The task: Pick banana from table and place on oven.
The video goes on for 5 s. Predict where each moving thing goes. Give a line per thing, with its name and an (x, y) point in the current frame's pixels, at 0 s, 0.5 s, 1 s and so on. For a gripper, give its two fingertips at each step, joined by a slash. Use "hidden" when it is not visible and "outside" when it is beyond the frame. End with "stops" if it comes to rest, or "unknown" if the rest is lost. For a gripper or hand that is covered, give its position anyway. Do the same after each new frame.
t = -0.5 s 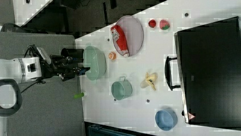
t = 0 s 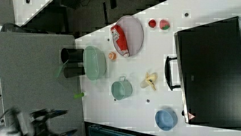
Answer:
peeled toy banana: (149, 80) (149, 80) (149, 80) (149, 80) (149, 80) (147, 79) (141, 76) (135, 74) (137, 78) (139, 82) (144, 86)
black two-finger robot gripper: (68, 111)/(77, 131) (88, 99)/(97, 116) (108, 86)/(117, 101) (127, 75)/(136, 87) (137, 75)/(145, 87) (142, 74)/(149, 85) (137, 73)/(143, 80) (134, 73)/(138, 77) (135, 77)/(140, 82) (137, 81)/(142, 86) (141, 85)/(146, 91)

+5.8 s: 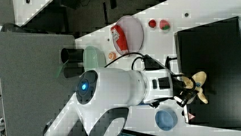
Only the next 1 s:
black two-finger robot gripper: (192, 83)/(198, 91) (185, 81)/(192, 85) (181, 80)/(188, 81)

